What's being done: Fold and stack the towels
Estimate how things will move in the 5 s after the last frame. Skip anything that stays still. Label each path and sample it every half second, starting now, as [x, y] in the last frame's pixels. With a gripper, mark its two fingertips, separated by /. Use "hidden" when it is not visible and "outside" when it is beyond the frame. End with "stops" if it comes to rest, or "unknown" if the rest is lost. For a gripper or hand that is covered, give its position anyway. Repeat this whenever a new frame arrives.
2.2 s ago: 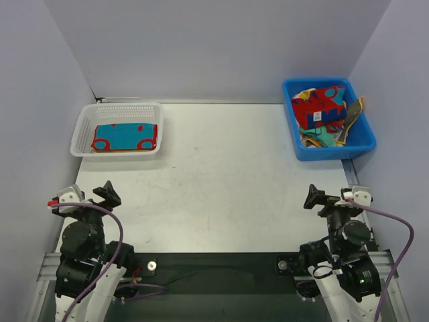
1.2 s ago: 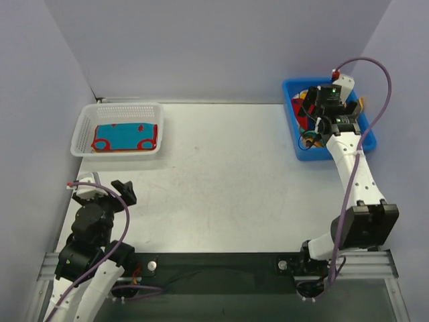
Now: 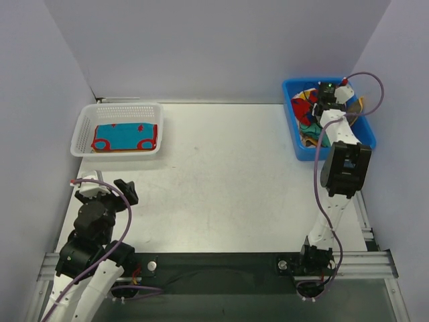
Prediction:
red and teal tiger towel: [316, 107] [300, 66] [257, 106] [239, 167] [227, 205] [227, 205] [222, 201] [210, 193] [208, 187] stops
robot's left gripper: [108, 188]/[133, 180] [107, 188]/[131, 181] [110, 188]/[134, 181] [140, 185]/[162, 181] [200, 180]/[214, 182] [210, 192]/[219, 192] [203, 193]/[211, 191] [194, 175]/[202, 171] [186, 181]/[197, 175] [178, 189]/[192, 184] [178, 204]/[187, 201]
robot's right gripper: [316, 111]/[316, 111] [303, 46]/[303, 46] [228, 119]/[228, 119] [226, 217]/[240, 213] [248, 191]/[255, 190] [248, 193]/[254, 193] [255, 185]/[262, 186] [227, 193]/[235, 192] [250, 180]/[258, 180] [213, 209]/[223, 202] [206, 232]/[213, 224]

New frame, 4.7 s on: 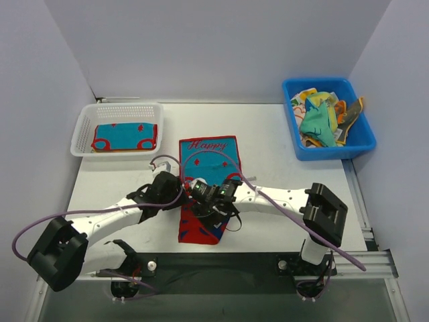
red and teal tiger towel: [208, 187] [208, 187] [215, 177] [220, 174] [221, 176] [221, 176] [217, 189] [210, 201] stops
robot's left gripper: [176, 202]/[189, 197] [182, 202]/[190, 199] [193, 187]/[194, 187] [196, 183]/[197, 183] [186, 185]/[199, 180] [195, 201]/[207, 200] [194, 219]/[203, 221] [175, 236]/[192, 239] [167, 162]/[183, 153] [177, 147]/[189, 138] [179, 141]/[189, 133]
robot's right gripper: [206, 227]/[214, 219] [207, 233]/[213, 226] [229, 211]/[230, 211] [248, 201]/[249, 201] [261, 207]/[271, 207] [243, 208]/[249, 207] [243, 227]/[248, 226] [239, 228]/[246, 226] [237, 147]/[248, 150] [232, 134]/[240, 140] [230, 132]/[237, 138]

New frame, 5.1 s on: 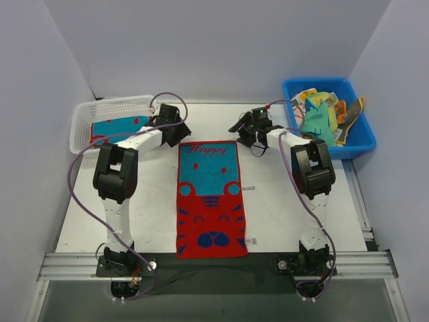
robot's left gripper: [179, 141]/[189, 133] [173, 148]/[185, 139] [175, 147]/[189, 137] [186, 144]/[196, 135] [189, 140]/[194, 135] stops
robot's right gripper: [230, 131]/[237, 138] [227, 135]/[234, 142] [232, 137]/[239, 144] [234, 137]/[242, 143] [234, 137]/[242, 143] [237, 136]/[243, 143] [240, 137]/[244, 141] [241, 133]/[244, 138] [240, 135]/[243, 140] [242, 137]/[242, 137] [244, 136]/[244, 136]

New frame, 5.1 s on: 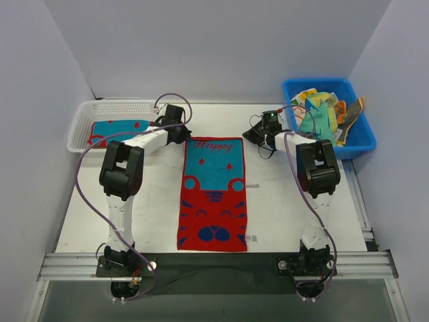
red and teal tiger towel: [213, 196] [213, 196] [213, 196] [214, 195] [214, 195] [213, 195] [207, 184] [202, 172] [200, 176] [197, 188] [199, 190]
robot's left gripper: [188, 136]/[189, 135] [189, 137]/[190, 136] [189, 137]/[190, 136] [188, 138]/[189, 137] [187, 138]/[188, 137] [186, 138]/[187, 137] [182, 127]/[183, 126] [182, 108]/[183, 107] [173, 131]/[174, 131] [165, 186]/[166, 185] [171, 205]/[172, 205]
robot's right gripper: [244, 135]/[244, 135] [235, 133]/[242, 134] [235, 135]/[241, 131] [241, 139]/[244, 134] [238, 135]/[241, 131] [237, 133]/[237, 132] [237, 130]/[237, 130] [241, 110]/[241, 110] [231, 140]/[231, 140] [221, 189]/[221, 189] [226, 206]/[226, 206]

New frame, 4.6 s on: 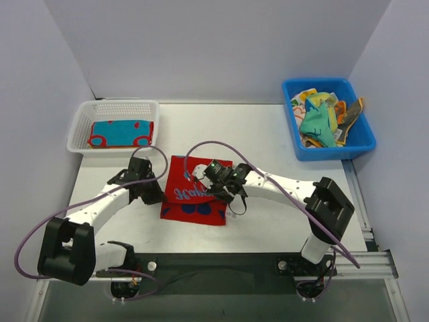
red and teal tiger towel: [197, 191] [199, 190] [207, 177] [208, 177] [211, 184] [213, 175] [211, 173] [208, 175] [209, 179] stops
robot's left gripper: [165, 199]/[166, 198] [172, 203]/[173, 203] [179, 185]/[181, 184] [177, 180]/[178, 180] [179, 210]/[180, 209] [182, 198]/[184, 198] [179, 174]/[181, 174] [173, 183]/[174, 182] [177, 204]/[178, 204] [176, 205]/[177, 205] [176, 181]/[178, 180]
robot's right gripper: [223, 195]/[223, 195] [228, 202]/[228, 202] [240, 181]/[240, 181] [238, 172]/[238, 172] [242, 204]/[242, 204] [245, 198]/[245, 198] [242, 179]/[242, 179] [238, 181]/[238, 181] [238, 203]/[238, 203] [240, 203]/[240, 203] [239, 179]/[239, 179]

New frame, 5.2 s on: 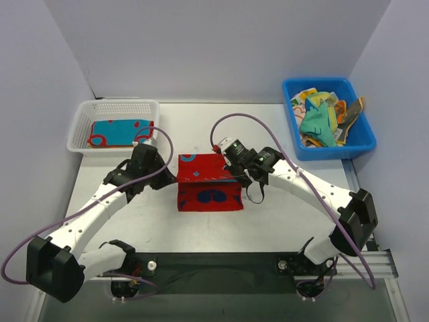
red and teal tiger towel: [210, 182] [209, 184] [208, 185] [209, 186] [209, 188] [208, 190] [208, 191] [214, 192] stops
robot's left gripper: [174, 180]/[176, 179] [177, 210]/[178, 209] [164, 203]/[180, 195] [180, 199]/[187, 196] [178, 212]/[189, 206] [183, 169]/[192, 163] [181, 173]/[185, 170] [177, 179]/[183, 173] [194, 164]/[198, 160] [180, 169]/[182, 167] [178, 162]/[181, 159]
robot's right gripper: [241, 178]/[241, 178] [242, 208]/[242, 208] [238, 199]/[247, 191] [235, 210]/[237, 209] [244, 206]/[248, 205] [209, 154]/[220, 156] [206, 156]/[214, 160] [219, 152]/[226, 156] stops

